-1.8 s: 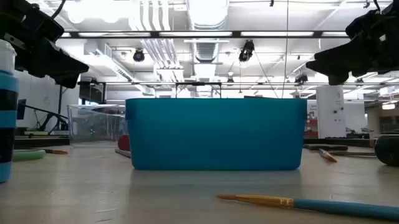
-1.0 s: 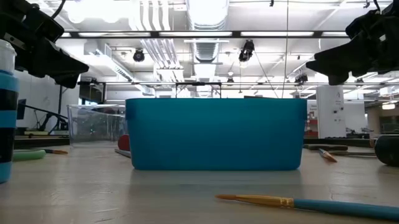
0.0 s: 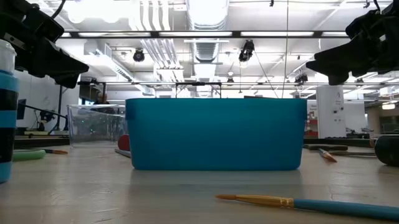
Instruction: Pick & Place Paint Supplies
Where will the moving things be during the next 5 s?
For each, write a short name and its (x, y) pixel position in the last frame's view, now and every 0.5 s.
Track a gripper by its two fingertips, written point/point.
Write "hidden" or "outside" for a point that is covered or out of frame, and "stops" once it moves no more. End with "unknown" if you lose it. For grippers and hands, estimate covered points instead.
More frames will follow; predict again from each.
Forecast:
robot's left gripper: (87, 70)/(86, 69) (87, 70)/(86, 69) (87, 70)/(86, 69) (87, 70)/(86, 69) (87, 70)/(86, 69) (95, 26)/(94, 24) (94, 13)/(93, 11) (93, 1)/outside outside outside outside
robot's right gripper: (313, 58)/(306, 65) (313, 58)/(306, 65) (313, 58)/(306, 65) (313, 22)/(306, 41) (309, 27)/(304, 45) (311, 16)/(304, 35) (313, 12)/(306, 31) outside outside (298, 10)/(305, 20) (362, 70)/(374, 71)

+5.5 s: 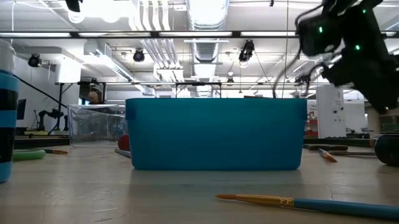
small brown paint bottle: (378, 142) (378, 142) (378, 142) hidden hidden hidden (284, 60) (252, 16) hidden hidden hidden
robot's right gripper: (389, 116)/(398, 110) (382, 132)/(387, 121) (370, 133)/(383, 125) (378, 144)/(392, 136) (375, 150)/(389, 143) (366, 145)/(375, 142) (285, 72)/(293, 78) (250, 2)/(251, 13) outside outside outside

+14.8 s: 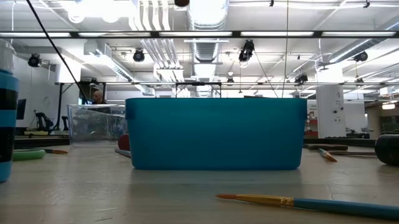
small brown paint bottle: (181, 0) (183, 49) (191, 83) hidden hidden hidden hidden hidden hidden hidden hidden
robot's left gripper: outside (186, 32)/(191, 27) (194, 73)/(200, 71) (197, 91)/(203, 89) (192, 98)/(198, 96) (191, 99)/(197, 98) (193, 102)/(200, 101) (194, 112)/(201, 111) (194, 112)/(201, 111) (191, 113)/(201, 112) (190, 107)/(203, 105)

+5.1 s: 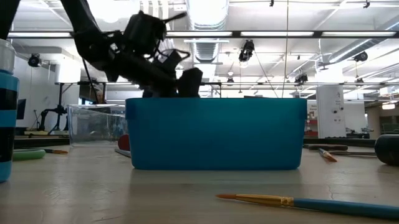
robot's left gripper: (190, 101)/(203, 99) (155, 83)/(167, 76) (150, 67)/(147, 59) (86, 52)/(87, 30) (108, 101)/(125, 94) (112, 122)/(131, 122) (115, 134)/(135, 134) (114, 146)/(133, 147) (118, 140)/(136, 142) (118, 147)/(132, 149) (121, 148)/(132, 148)

